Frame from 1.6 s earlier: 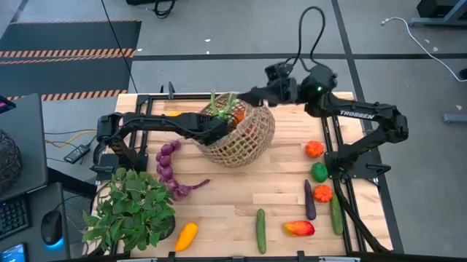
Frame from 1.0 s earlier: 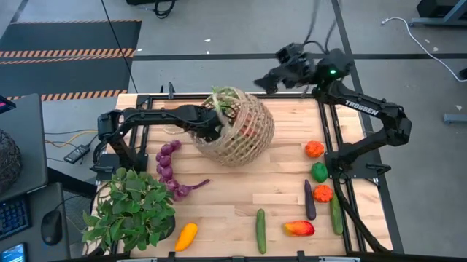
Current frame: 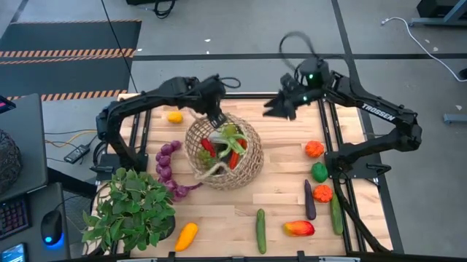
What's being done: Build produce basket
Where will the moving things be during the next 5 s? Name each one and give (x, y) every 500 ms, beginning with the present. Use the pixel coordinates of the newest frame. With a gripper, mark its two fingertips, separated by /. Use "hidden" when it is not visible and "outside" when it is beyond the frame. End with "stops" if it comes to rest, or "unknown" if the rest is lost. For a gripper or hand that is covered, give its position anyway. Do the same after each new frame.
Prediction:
woven basket: (224, 151) (224, 151) (224, 151) (224, 151) (224, 151) (229, 138) (231, 134) stops
robot's left gripper: (213, 106)/(218, 112) (227, 93)/(231, 100) (244, 126)/(247, 134) (223, 123)/(229, 129) (231, 126)/(235, 132) (242, 108)/(247, 113) (246, 101)/(251, 105) (234, 95)/(238, 100) (225, 109)/(226, 116) (217, 129)/(217, 136) (217, 128)/(217, 135)
robot's right gripper: (263, 114)/(264, 107) (279, 136)/(285, 125) (297, 153)/(307, 144) (292, 151)/(301, 142) (290, 151)/(300, 143) (293, 148)/(304, 141) (302, 145)/(315, 138) (303, 149)/(319, 143) (304, 151)/(320, 144) (306, 156)/(321, 148) (303, 153)/(315, 145)

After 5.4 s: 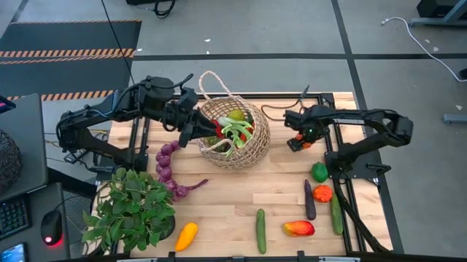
orange-red tomato: (304, 140) (282, 105) (249, 106) (237, 121) (228, 116) (225, 111) stops
robot's left gripper: (217, 127)/(217, 134) (215, 111)/(216, 117) (213, 108)/(214, 113) (192, 119)/(194, 125) (166, 129)/(171, 134) (163, 133)/(172, 139) (166, 122)/(180, 126) (169, 119)/(179, 127) (171, 116)/(176, 127) (167, 115)/(172, 126) (167, 106)/(173, 116)
robot's right gripper: (298, 149)/(311, 142) (275, 115)/(286, 109) (245, 117)/(253, 108) (236, 120)/(244, 110) (245, 101)/(253, 92) (256, 98)/(262, 86) (259, 102)/(265, 90) (262, 89)/(270, 80) (264, 86)/(274, 77) (267, 87)/(277, 79) (268, 91)/(278, 83)

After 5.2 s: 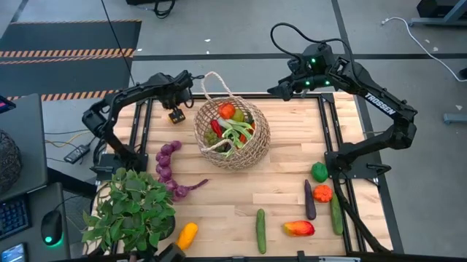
robot's left gripper: (169, 104)/(175, 115) (167, 108)/(173, 119) (159, 112)/(165, 123) (162, 108)/(169, 123) (170, 104)/(177, 118) (168, 106)/(177, 120) (167, 113)/(175, 126) (171, 111)/(178, 124) (169, 111)/(176, 124) (169, 111)/(175, 123) (166, 117)/(170, 124)

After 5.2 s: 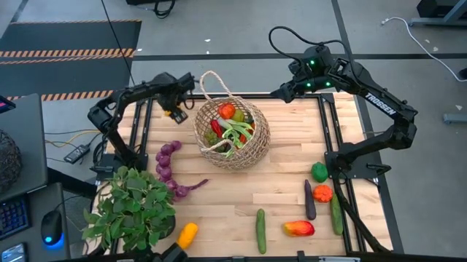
small yellow pepper: (172, 111) (188, 84) (215, 90) (215, 118) (211, 122) stops
purple eggplant: (309, 200) (309, 200) (309, 200) (309, 200) (309, 200) (309, 200) (309, 200) (309, 200) (310, 200) (310, 201) (298, 198)
robot's left gripper: (166, 110)/(172, 116) (170, 90)/(179, 94) (214, 101)/(222, 106) (217, 104)/(229, 115) (222, 103)/(233, 116) (236, 131)/(240, 149) (232, 155)/(234, 175) (234, 143)/(239, 162) (235, 143)/(241, 159) (235, 139)/(242, 156) (232, 134)/(238, 150)
robot's right gripper: (270, 94)/(281, 87) (269, 82)/(280, 76) (272, 80)/(279, 73) (280, 91)/(285, 84) (293, 134)/(304, 128) (296, 178)/(312, 173) (300, 203)/(318, 201) (308, 208)/(325, 206) (306, 204)/(321, 203) (307, 203)/(318, 201) (298, 206)/(302, 205)

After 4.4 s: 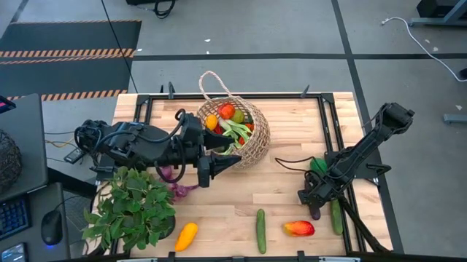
purple eggplant: (312, 200) (304, 203) (277, 175) (266, 111) (242, 104) (234, 122) (231, 128) stops
robot's left gripper: (235, 140)/(241, 157) (235, 136)/(241, 152) (220, 133)/(224, 151) (221, 131)/(225, 149) (222, 120)/(227, 134) (220, 109)/(226, 120) (220, 113)/(227, 125) (219, 111)/(228, 122) (219, 111)/(228, 123) (217, 115)/(227, 125) (218, 116)/(227, 124)
robot's right gripper: (307, 203)/(319, 201) (300, 206)/(305, 205) (273, 178)/(277, 178) (261, 114)/(264, 112) (239, 107)/(241, 104) (227, 119)/(230, 114) (245, 119)/(252, 110) (287, 143)/(298, 137) (304, 162)/(316, 152) (310, 165)/(323, 154) (312, 172)/(324, 161)

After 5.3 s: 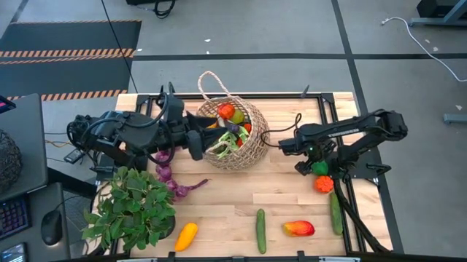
green bell pepper: (320, 167) (320, 167) (320, 167) (312, 169) (306, 156) (260, 119) (236, 114) hidden hidden (207, 138) (207, 138)
robot's left gripper: (218, 119)/(228, 128) (220, 128)/(228, 138) (219, 132)/(226, 144) (219, 131)/(226, 144) (218, 124)/(226, 135) (220, 114)/(228, 123) (220, 112)/(229, 121) (222, 117)/(229, 128) (224, 124)/(230, 138) (224, 144)/(226, 160) (220, 153)/(222, 169)
robot's right gripper: (312, 172)/(325, 160) (307, 172)/(322, 163) (312, 173)/(327, 166) (305, 173)/(319, 167) (299, 160)/(311, 154) (255, 126)/(262, 118) (231, 122)/(238, 113) (231, 119)/(239, 109) (264, 165)/(277, 157) (265, 209)/(281, 203) (251, 231)/(265, 223)

